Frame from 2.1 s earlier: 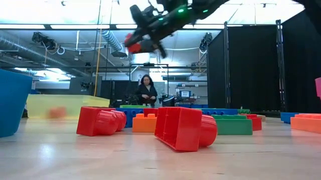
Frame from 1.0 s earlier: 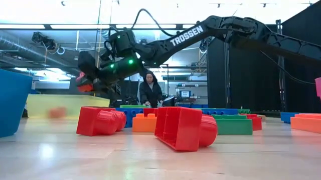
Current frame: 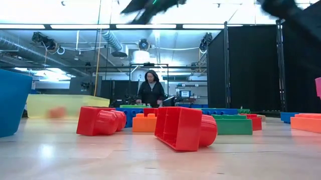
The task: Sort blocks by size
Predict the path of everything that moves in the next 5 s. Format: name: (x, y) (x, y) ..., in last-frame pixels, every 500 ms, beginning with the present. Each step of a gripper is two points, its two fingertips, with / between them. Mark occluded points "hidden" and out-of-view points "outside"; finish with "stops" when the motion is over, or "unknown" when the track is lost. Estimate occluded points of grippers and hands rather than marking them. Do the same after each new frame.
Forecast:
blue plastic bin: (13, 102) (13, 102) (13, 102) (13, 102) (13, 102) (13, 102) (13, 102) (16, 102) (19, 102) stops
robot's left gripper: outside (139, 30)/(142, 24) (143, 85)/(144, 84) (131, 103)/(130, 102) (122, 116)/(120, 117) (122, 116)/(121, 117) (132, 108)/(131, 109) (128, 115)/(129, 118) (133, 105)/(135, 104) (121, 117)/(123, 117) (122, 118)/(123, 119)
robot's right gripper: (120, 12)/(124, 23) outside outside outside outside outside outside outside stops

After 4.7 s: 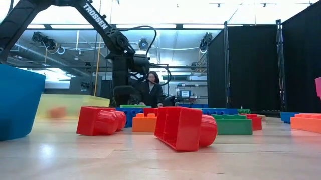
flat wooden block: hidden hidden (147, 91) (203, 14) hidden hidden hidden hidden hidden hidden hidden
robot's left gripper: (121, 117)/(123, 119) (123, 117)/(124, 118) (144, 92)/(145, 91) (201, 18)/(203, 15) outside outside outside outside outside outside outside
robot's right gripper: outside outside outside outside outside outside outside outside (272, 43)/(278, 45) (286, 101)/(308, 102) (292, 130)/outside

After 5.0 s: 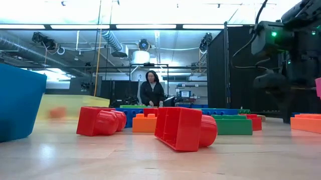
blue building block: (292, 118) (295, 118) (237, 86) (148, 58) (93, 50) hidden hidden hidden hidden hidden hidden
robot's right gripper: (292, 130)/outside (305, 132)/(319, 132) (232, 92)/(242, 95) (136, 50)/(143, 59) (26, 23)/(39, 36) outside outside/(41, 23) (187, 14)/(192, 26) (296, 52)/(314, 53) outside (319, 140)/outside

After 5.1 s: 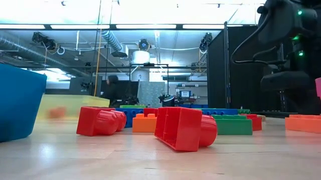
orange building block: (307, 120) (301, 114) (204, 62) (158, 2) (77, 5) hidden hidden hidden hidden hidden hidden
robot's right gripper: outside (303, 127)/(319, 127) (191, 62)/(200, 70) outside/(152, 1) outside outside outside outside/(40, 3) (195, 53)/(194, 61) (204, 92)/(217, 97) (205, 122)/(217, 121)

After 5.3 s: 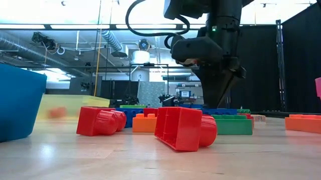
long blue block: (215, 114) (193, 94) (168, 77) (121, 41) hidden hidden hidden hidden hidden hidden hidden
robot's left gripper: outside outside outside outside outside outside (69, 50)/(66, 45) (10, 65)/(10, 65) outside outside outside
robot's right gripper: (210, 117)/(211, 117) (187, 83)/(188, 83) (173, 66)/(173, 66) (110, 13)/(110, 13) outside (107, 37)/(111, 47) outside outside outside stops

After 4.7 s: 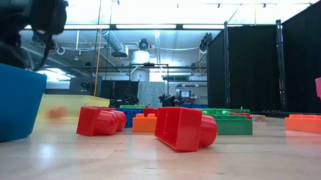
blue plastic bin: (20, 102) (22, 102) (30, 101) stops
green building block: (239, 114) (239, 114) (239, 114) (239, 114) (239, 114) (239, 114) (239, 114) (239, 114) (242, 115) (251, 117) (253, 117)
wooden letter block: (259, 118) (259, 118) (259, 118) (259, 118) (259, 118) (259, 118) (259, 118) (259, 118) (261, 118) (267, 118) (268, 118)
robot's left gripper: outside outside (23, 114)/(23, 114) outside outside outside (140, 71)/(140, 71) outside outside (115, 30)/(115, 29) (91, 51)/(91, 51)
robot's right gripper: outside outside outside outside outside outside outside (218, 34)/(218, 36) (249, 104)/(235, 102) (248, 125)/(240, 123) (235, 108)/(235, 108)

